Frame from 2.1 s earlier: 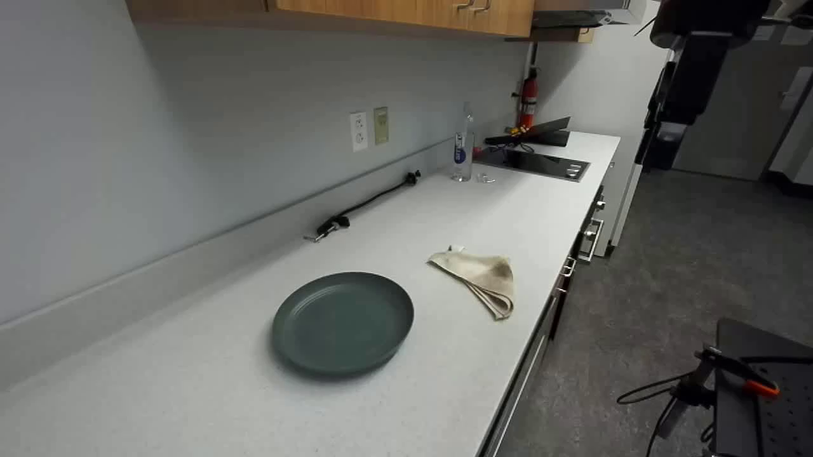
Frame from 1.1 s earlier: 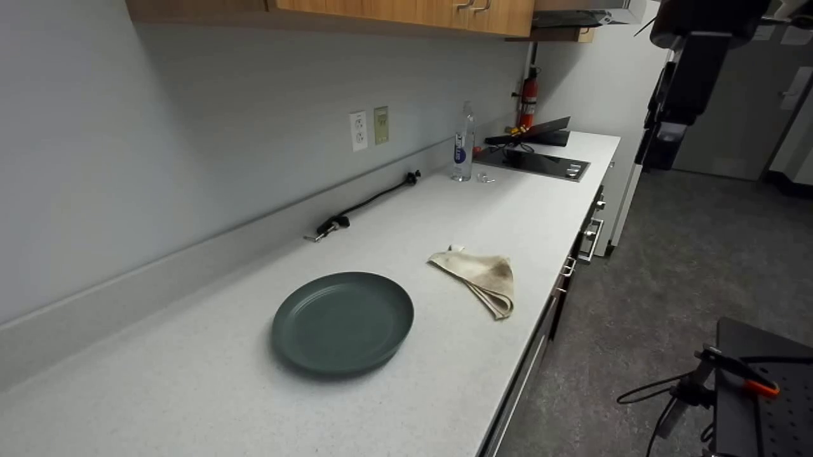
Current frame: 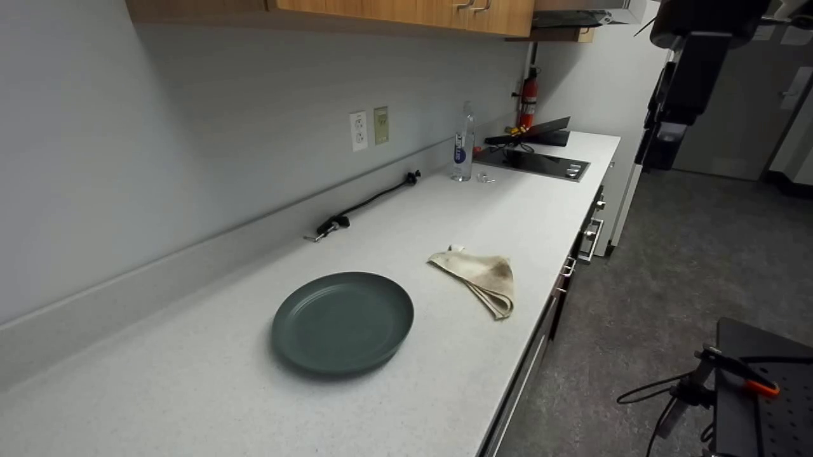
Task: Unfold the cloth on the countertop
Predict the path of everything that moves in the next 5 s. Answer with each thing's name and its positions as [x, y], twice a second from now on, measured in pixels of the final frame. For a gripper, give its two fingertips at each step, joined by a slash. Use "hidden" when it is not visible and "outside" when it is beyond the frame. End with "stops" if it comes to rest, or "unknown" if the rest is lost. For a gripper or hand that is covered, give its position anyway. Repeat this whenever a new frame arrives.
gripper: [645, 163]/[654, 166] [644, 162]/[650, 166] [617, 169]/[612, 179] [579, 176]/[565, 191] [561, 177]/[545, 192] [561, 181]/[543, 195] [539, 198]/[518, 213] [508, 215]/[487, 232] [491, 226]/[471, 245] [493, 227]/[473, 245] [488, 243]/[467, 262]

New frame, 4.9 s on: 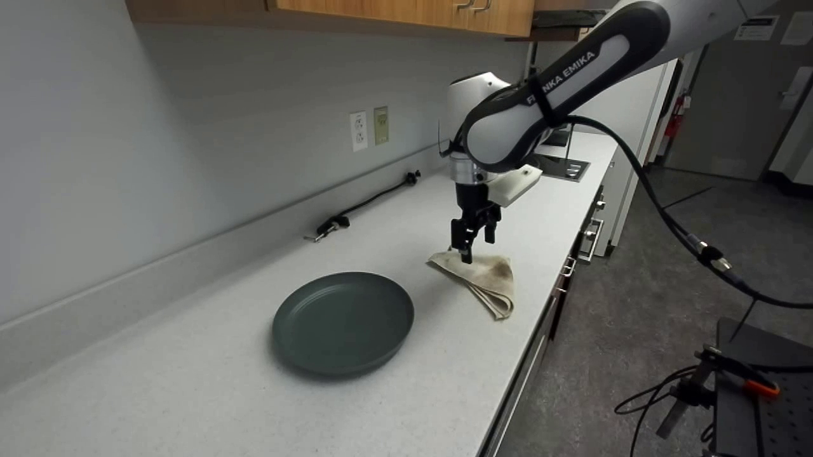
gripper: [490, 242]/[469, 261] [475, 248]/[454, 269] stops

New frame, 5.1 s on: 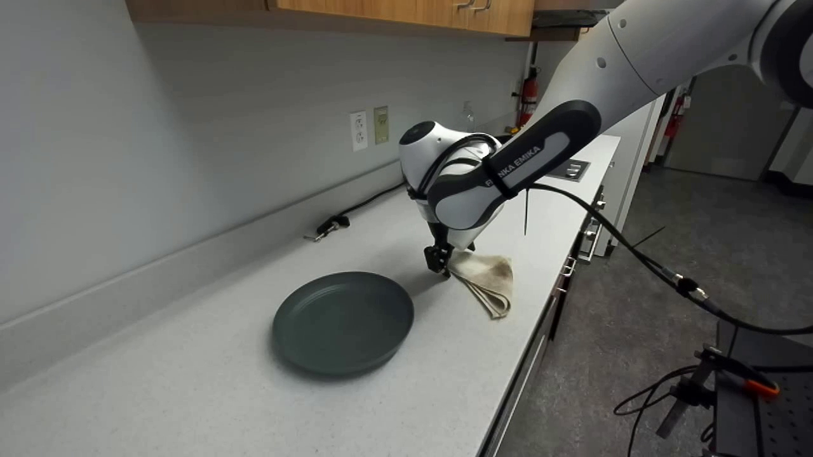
beige cloth: [481, 277] [481, 277] [481, 277] [482, 276] [483, 273] [483, 271] [471, 267] [460, 258] [459, 254] [469, 256] [485, 260]
gripper: [471, 249]/[448, 273] [483, 262]/[459, 288] [502, 266]/[478, 292] [515, 266]/[492, 292] [517, 268]/[500, 286] [510, 273]/[506, 277] [497, 262]/[496, 263] [469, 226]/[468, 227] [465, 213]/[464, 214] [469, 219]/[468, 220] [498, 232]/[497, 232]

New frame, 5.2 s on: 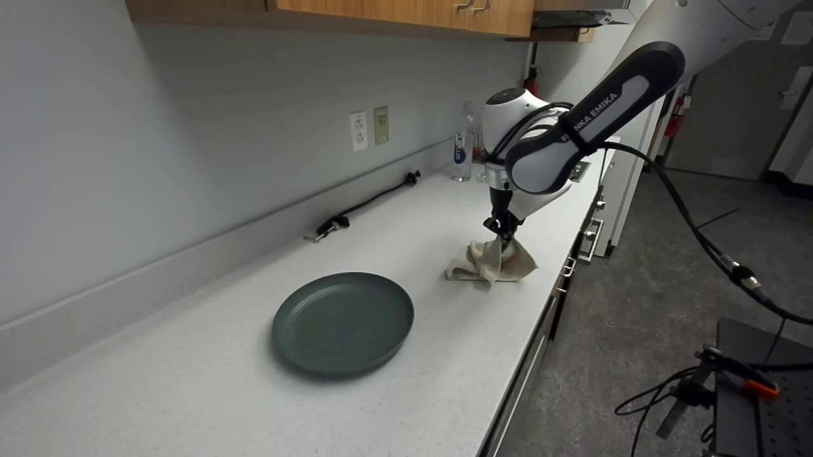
gripper: [509, 240]/[508, 241] [524, 248]/[511, 256] [520, 235]/[492, 254] [514, 238]/[489, 261] [509, 237]/[488, 258] [500, 247]/[479, 266] [493, 256]/[471, 274] [498, 259]/[475, 275] [493, 265]/[482, 273] [490, 270]/[489, 270] [509, 250]/[508, 251]

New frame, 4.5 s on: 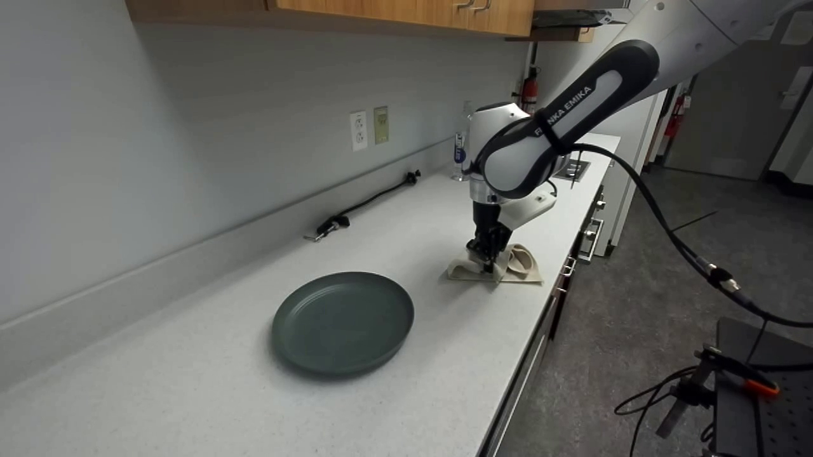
beige cloth: [495, 265] [496, 262] [500, 251] stops
gripper: [491, 270]/[490, 271] [510, 247]/[509, 248] [522, 210]/[521, 211] [520, 206]/[516, 209] [523, 198]/[504, 213] [518, 214]/[492, 233] [534, 221]/[509, 242] [548, 222]/[525, 244] [551, 226]/[528, 248] [553, 228]/[533, 249] [542, 237]/[529, 257]

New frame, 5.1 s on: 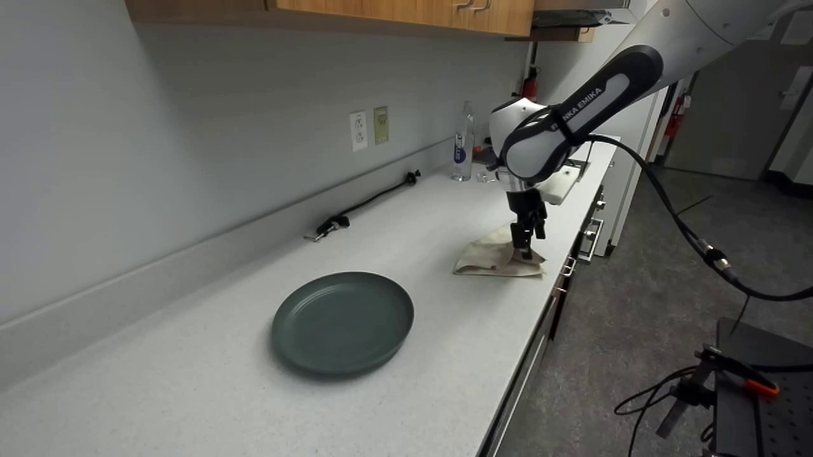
beige cloth: [502, 254] [502, 254] [503, 253] [505, 250] [506, 244] [508, 240] [505, 242] [494, 240] [487, 240] [483, 241] [479, 243]
gripper: [541, 238]/[529, 257] [541, 247]/[535, 258] [543, 251]/[543, 252] [543, 227]/[543, 227] [524, 196]/[524, 197] [511, 180]/[511, 181] [503, 186]/[502, 187] [473, 195]/[473, 196] [438, 198]/[438, 199] [441, 205]/[429, 217] [454, 204]/[432, 226]

